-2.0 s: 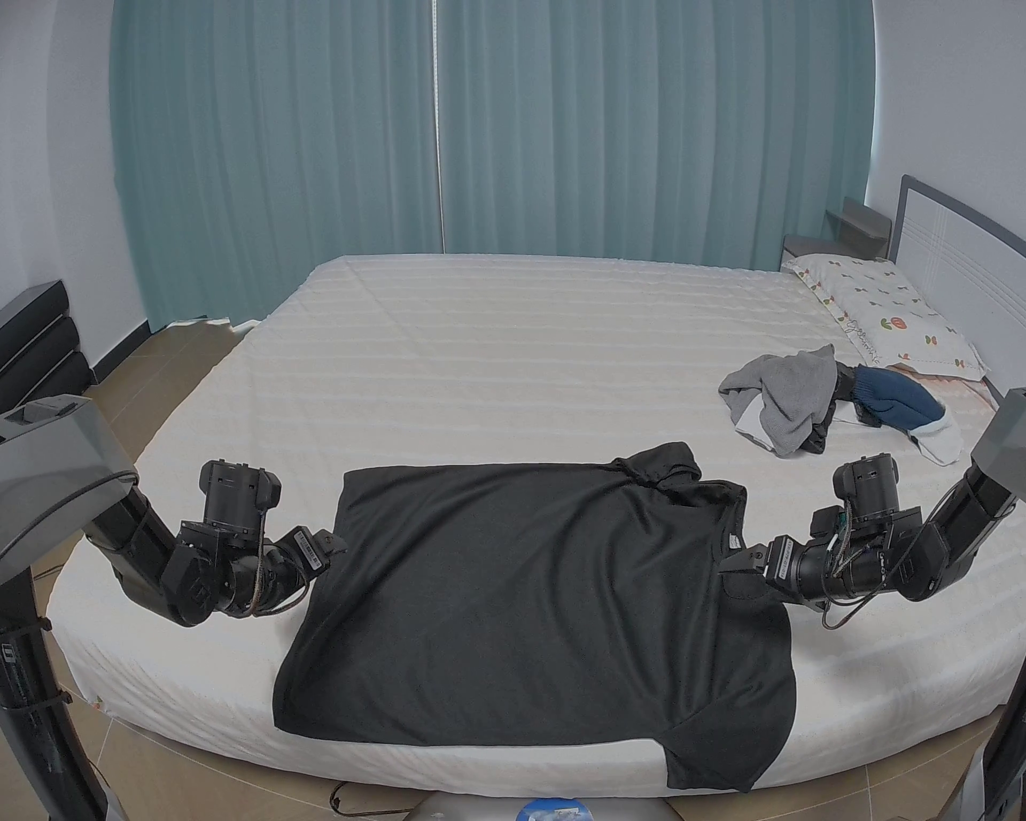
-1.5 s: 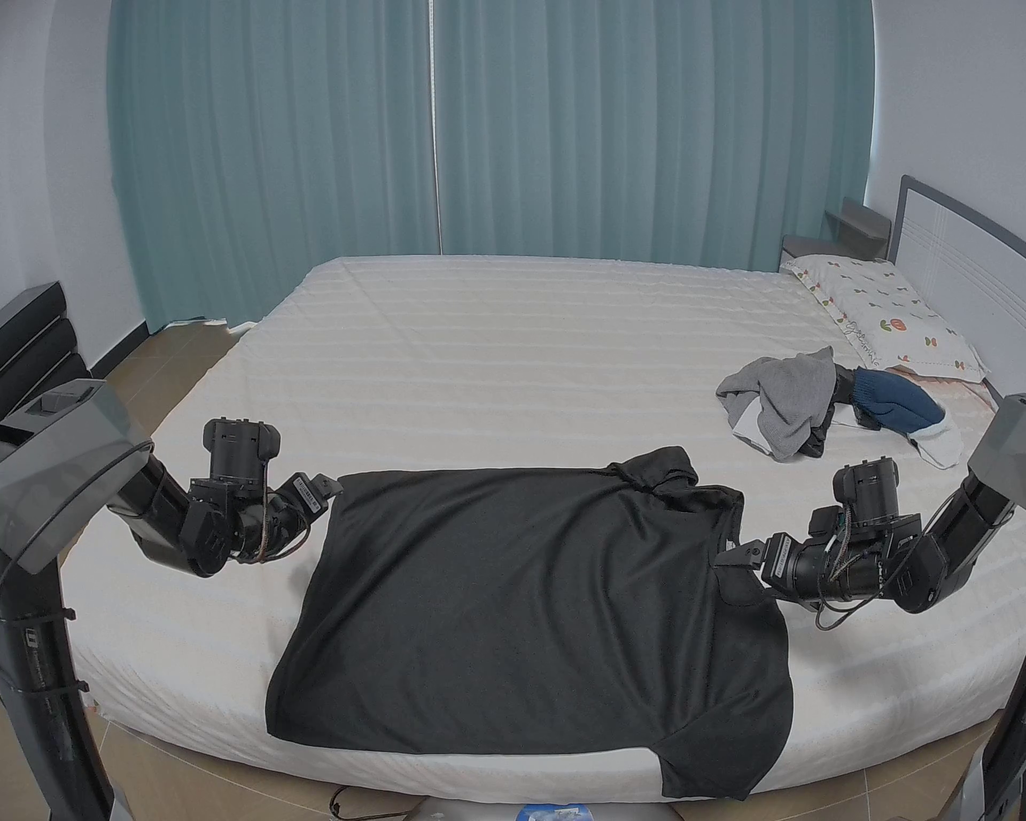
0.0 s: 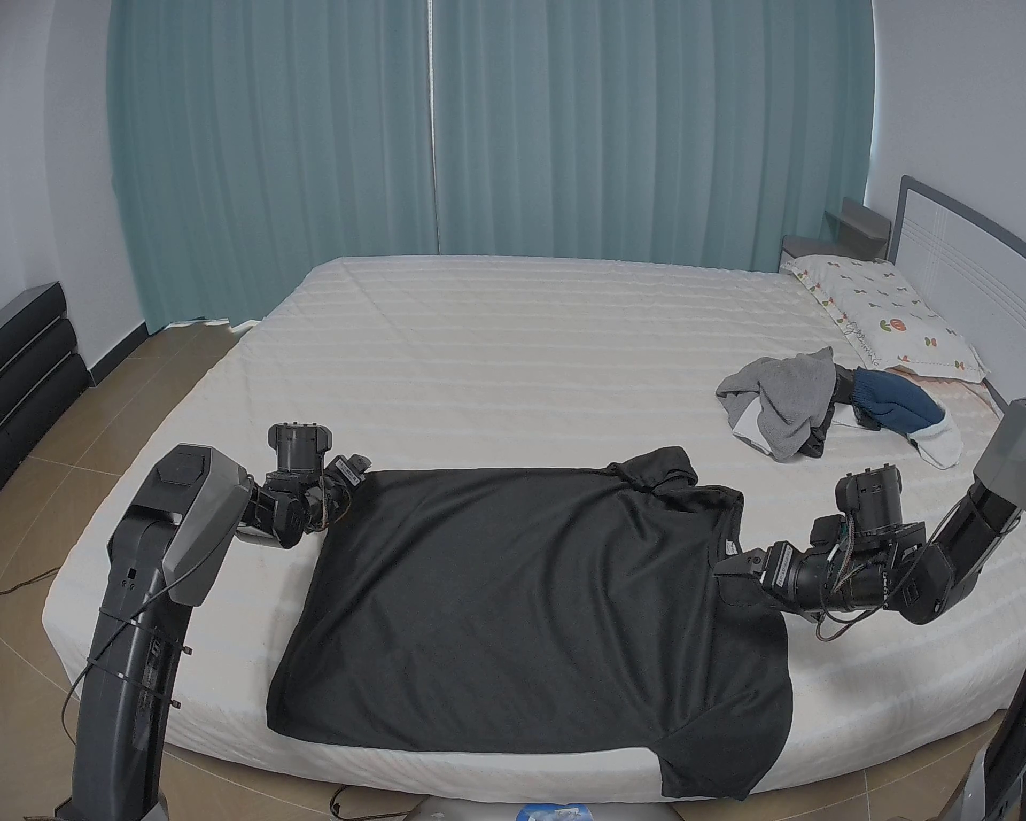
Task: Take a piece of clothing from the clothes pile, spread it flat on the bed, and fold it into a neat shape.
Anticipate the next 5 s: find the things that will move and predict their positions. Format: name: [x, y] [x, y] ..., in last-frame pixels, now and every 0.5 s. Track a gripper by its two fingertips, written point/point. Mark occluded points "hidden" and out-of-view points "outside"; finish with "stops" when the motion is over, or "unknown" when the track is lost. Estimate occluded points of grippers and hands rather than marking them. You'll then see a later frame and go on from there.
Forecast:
robot's left gripper: [327, 507]/[366, 467] [335, 484]/[337, 482] [324, 448]/[326, 445] [313, 434]/[315, 431] [310, 438]/[312, 435] [312, 442]/[314, 440] [313, 440]/[315, 438] [310, 436]/[312, 434] [310, 445]/[313, 443] [294, 460]/[333, 424] [279, 461]/[316, 417]
robot's right gripper: [718, 563]/[766, 594] [719, 559]/[767, 591] [716, 543]/[763, 575] [680, 483]/[729, 516] [683, 454]/[734, 480] [687, 474]/[739, 489] [719, 464]/[721, 465] [731, 443]/[734, 444] [734, 458]/[737, 460] [713, 446]/[756, 476] [732, 474]/[773, 511]

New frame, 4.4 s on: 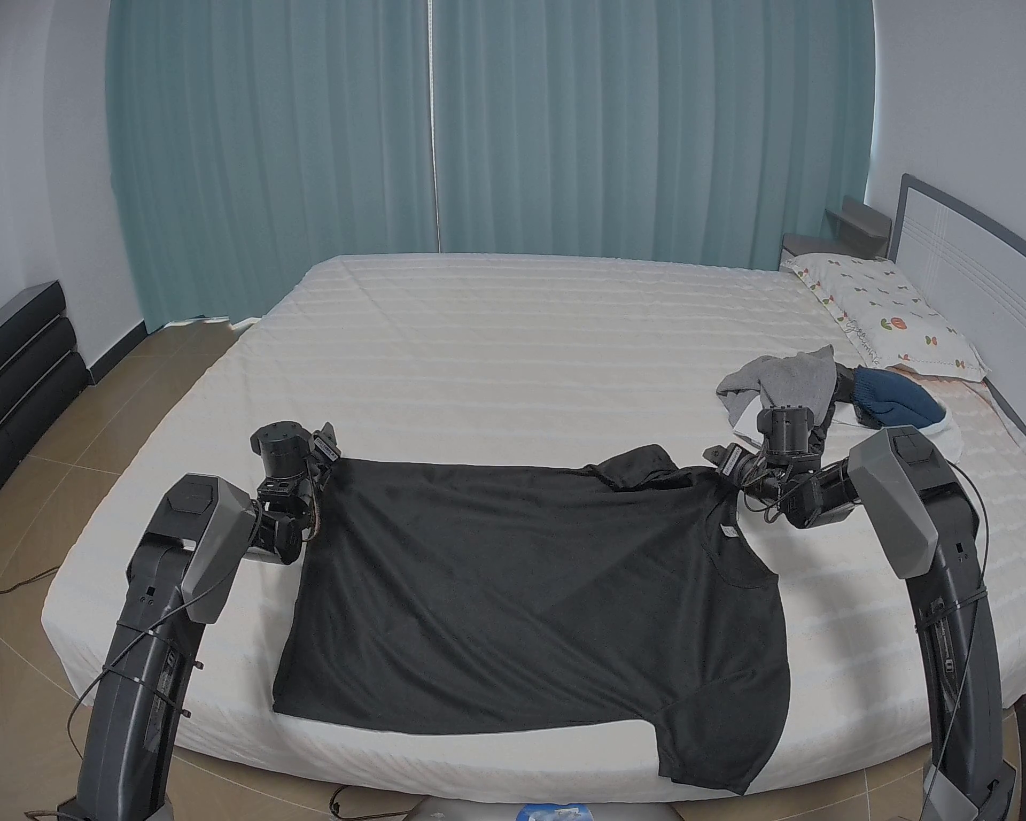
black T-shirt: [539, 600] [539, 600] [539, 597] [539, 582] [540, 568] [540, 568] [540, 568] [534, 567] [531, 566] [533, 568] [537, 572]
robot's left gripper: [297, 458]/[331, 427] [283, 460]/[320, 418] [272, 511]/[309, 460] [285, 607]/[320, 548] [285, 649]/[325, 597] [276, 664]/[321, 618] [291, 659]/[295, 656] [262, 668]/[266, 666] stops
robot's right gripper: [711, 447]/[755, 476] [729, 463]/[770, 500] [742, 512]/[784, 551] [753, 544]/[794, 584] [756, 556]/[796, 595] [758, 555]/[798, 595] [759, 564]/[800, 601] [746, 619]/[795, 640] [725, 630]/[774, 651] [755, 654]/[757, 655] [777, 675]/[781, 675]

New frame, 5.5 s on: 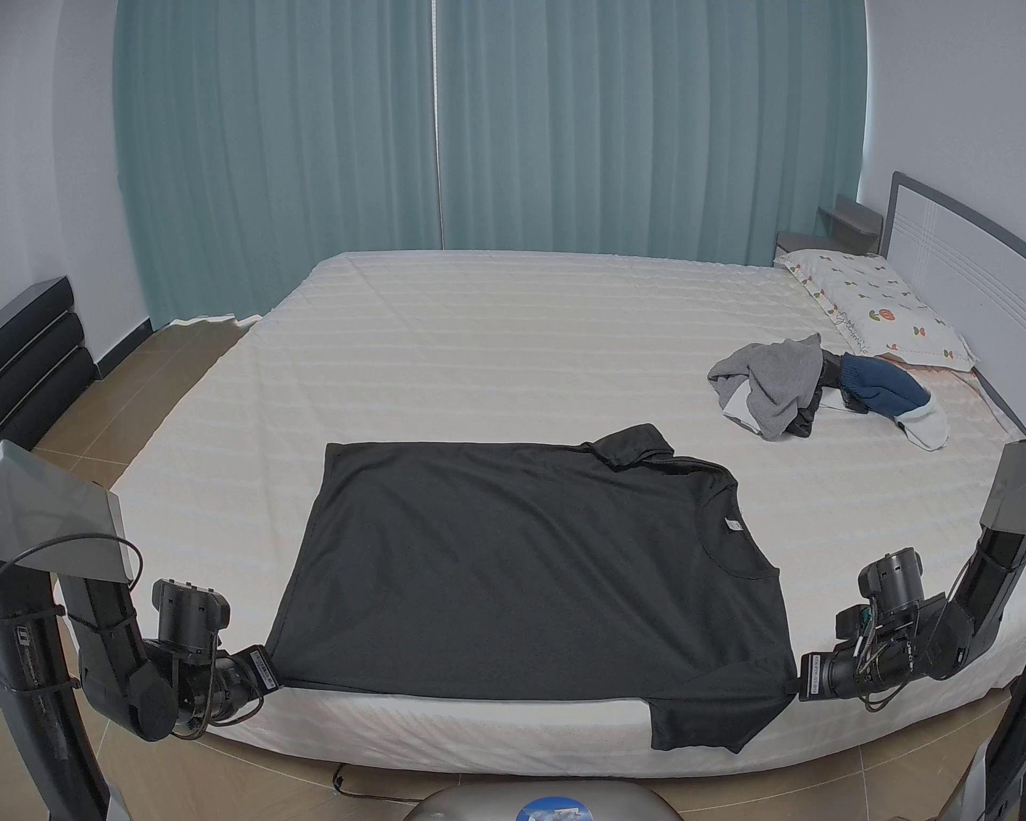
black T-shirt: [542, 576] [541, 577] [539, 577] [551, 576] [574, 584] [583, 603] [593, 623] stops
robot's left gripper: [262, 676]/[266, 674] [243, 688]/[297, 666] [235, 663]/[294, 635] [234, 655]/[291, 624] [234, 652]/[291, 620] [233, 647]/[288, 614] [237, 650]/[292, 616] [244, 650]/[297, 614] [249, 656]/[302, 620] stops
robot's right gripper: [791, 680]/[794, 680] [760, 670]/[811, 672] [762, 654]/[816, 659] [760, 631]/[811, 644] [759, 607]/[808, 629] [737, 583]/[784, 614] [680, 490]/[728, 529] [655, 453]/[702, 494] [673, 465]/[718, 503] [664, 451]/[705, 488] [675, 387]/[711, 415]

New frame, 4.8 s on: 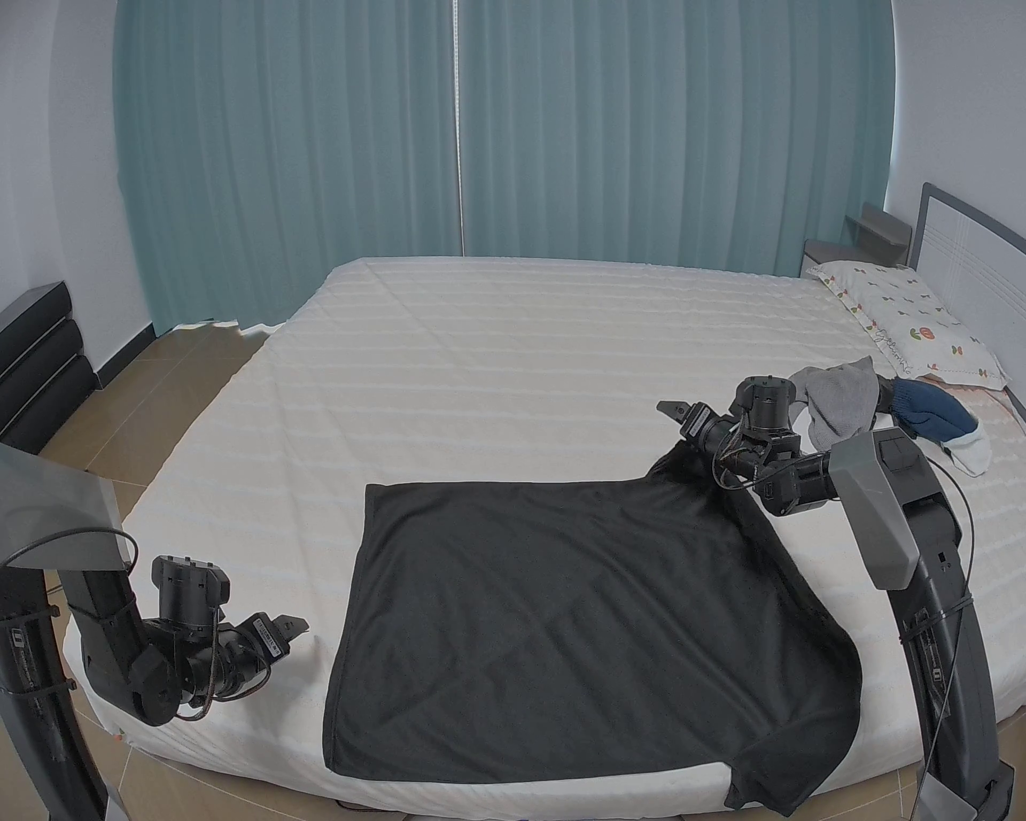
robot's right gripper: [667, 392]/[704, 424] [680, 406]/[716, 433] [688, 365]/[724, 392] [688, 420]/[726, 449] [667, 440]/[707, 467] [654, 458]/[695, 484] [693, 442]/[733, 470] [737, 424]/[774, 454] [705, 416]/[740, 452] [679, 441]/[714, 480] [659, 420]/[692, 459]

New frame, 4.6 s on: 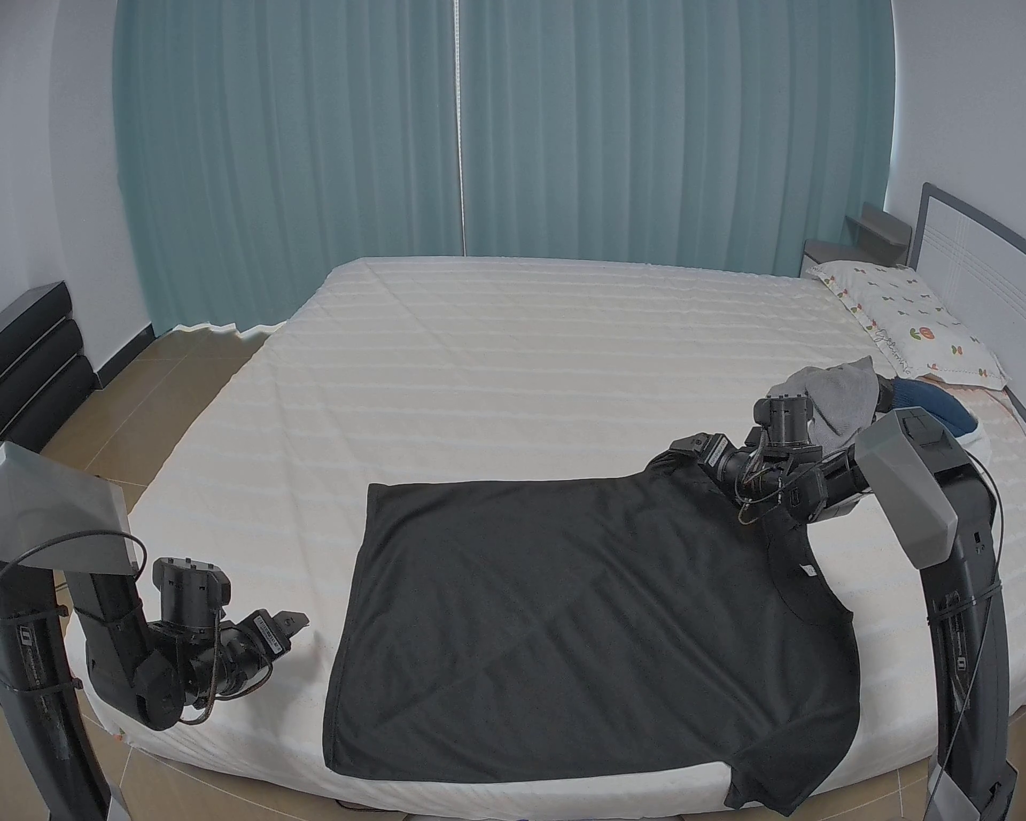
robot's left gripper: [253, 657]/[305, 621] [254, 660]/[306, 624] [254, 652]/[305, 617] [261, 592]/[310, 553] [298, 486]/[345, 445] [350, 473]/[394, 435] [365, 492]/[401, 459] [373, 473]/[376, 470] [371, 471]/[373, 469] [364, 451]/[366, 449] [353, 439]/[355, 436]
robot's right gripper: [675, 441]/[710, 480] [657, 407]/[688, 447] [661, 380]/[688, 415] [700, 386]/[731, 422] [722, 403]/[757, 435] [733, 423]/[770, 452] [737, 426]/[774, 455] [731, 432]/[769, 459] [742, 452]/[748, 456] [758, 427]/[760, 429] [770, 419]/[772, 421]

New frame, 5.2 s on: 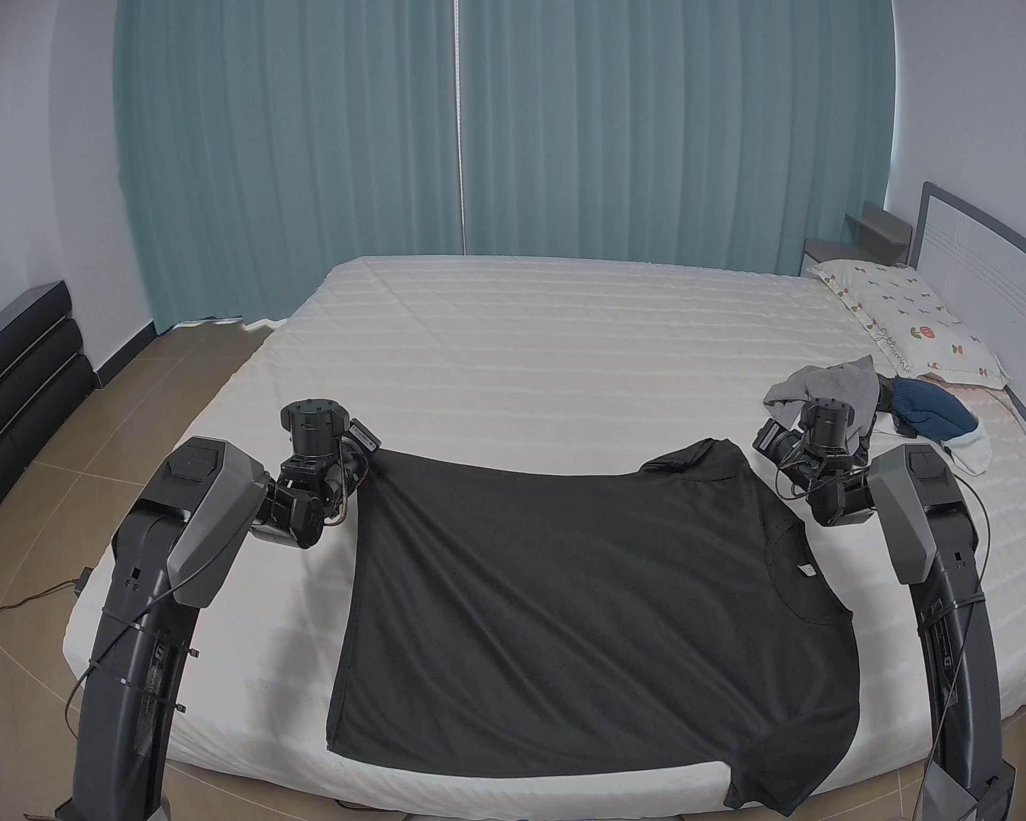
black T-shirt: [596, 617] [596, 619] [596, 614] [596, 605] [598, 611] [599, 614] [601, 616] [601, 616] [601, 616] [601, 605] [601, 582]
robot's left gripper: [355, 442]/[357, 440] [357, 448]/[359, 446] [358, 448]/[360, 446] [353, 433]/[355, 430] [358, 444]/[360, 442] [360, 449]/[362, 447] [330, 468]/[371, 429] [319, 466]/[364, 424] [316, 552]/[365, 504] [312, 658]/[358, 607] [317, 673]/[363, 622]
robot's right gripper: [759, 429]/[762, 431] [719, 437]/[758, 461] [740, 448]/[743, 451] [762, 422]/[764, 423] [754, 440]/[756, 441] [754, 435]/[766, 442] [757, 408]/[796, 435] [766, 432]/[807, 463] [773, 509]/[817, 542] [782, 600]/[824, 631] [786, 608]/[828, 639]

